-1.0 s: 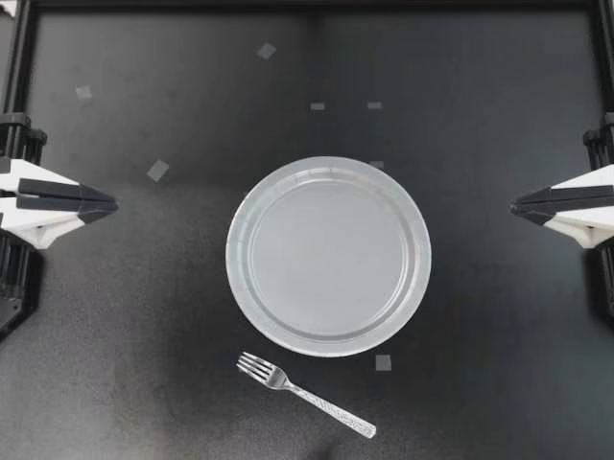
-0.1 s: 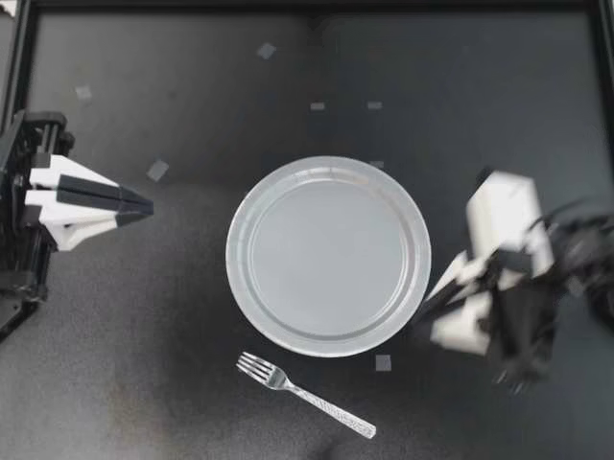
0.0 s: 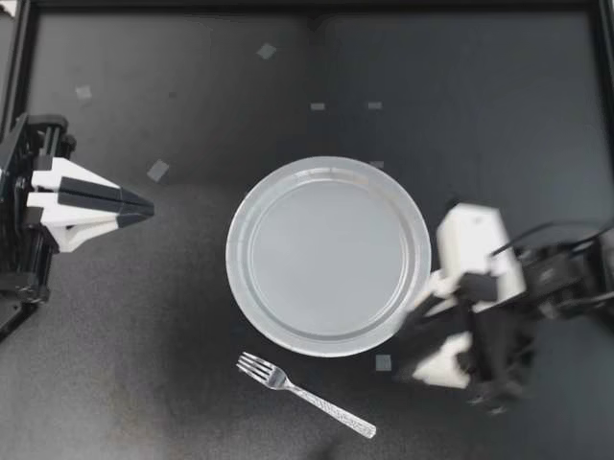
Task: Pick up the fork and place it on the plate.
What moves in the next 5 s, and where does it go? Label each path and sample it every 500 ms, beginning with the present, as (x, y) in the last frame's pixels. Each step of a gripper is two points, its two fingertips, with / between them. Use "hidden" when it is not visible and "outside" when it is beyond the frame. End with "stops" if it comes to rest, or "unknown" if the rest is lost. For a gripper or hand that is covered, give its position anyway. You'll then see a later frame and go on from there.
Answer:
silver metal fork: (303, 394) (303, 394) (303, 394) (303, 394) (303, 396) (297, 394) (267, 377) (253, 310) (249, 208) (246, 186) (243, 188)
robot's left gripper: (137, 206)/(137, 206) (137, 216)/(137, 216) (133, 216)/(133, 216) (134, 220)/(134, 220) (134, 223)/(134, 223) (134, 224)/(134, 224) (134, 227)/(134, 227) (136, 216)/(136, 216) (209, 198)/(208, 219) (230, 174)/(229, 248) (243, 182)/(242, 246)
robot's right gripper: (407, 374)/(403, 320) (326, 397)/(333, 357) (309, 414)/(317, 375) (300, 416)/(307, 381) (301, 412)/(307, 379) (301, 407)/(308, 376) (299, 388)/(299, 386) (215, 293)/(215, 292) (269, 198)/(269, 197) (260, 187)/(260, 186) (258, 192)/(258, 191)

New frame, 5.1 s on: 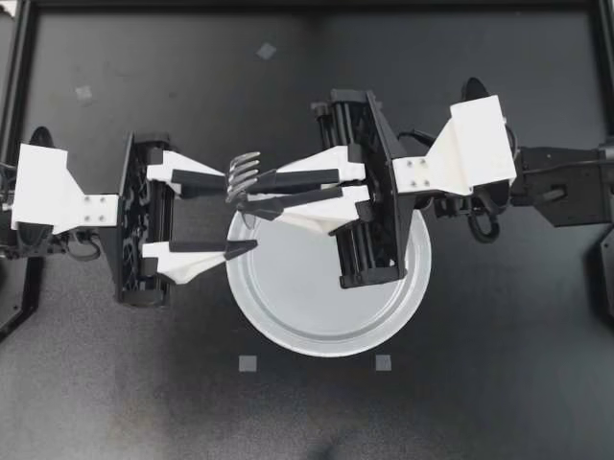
silver metal fork: (243, 189) (237, 187) (249, 195) (227, 224) (187, 255) (199, 270) (210, 286) stops
robot's left gripper: (243, 185)/(242, 243) (243, 210)/(243, 221) (240, 213)/(239, 224) (154, 273)/(155, 279) (123, 284)/(125, 291) (147, 300)/(149, 307) (142, 301)/(144, 308) (144, 303)/(146, 310) (139, 288)/(151, 332) stops
robot's right gripper: (257, 194)/(257, 192) (255, 192)/(254, 190) (260, 232)/(252, 138) (337, 219)/(340, 145) (342, 222)/(347, 153) (346, 223)/(352, 156) (346, 224)/(352, 158) (346, 224)/(352, 159) (345, 224)/(352, 160) (345, 224)/(352, 160) (344, 238)/(349, 175)

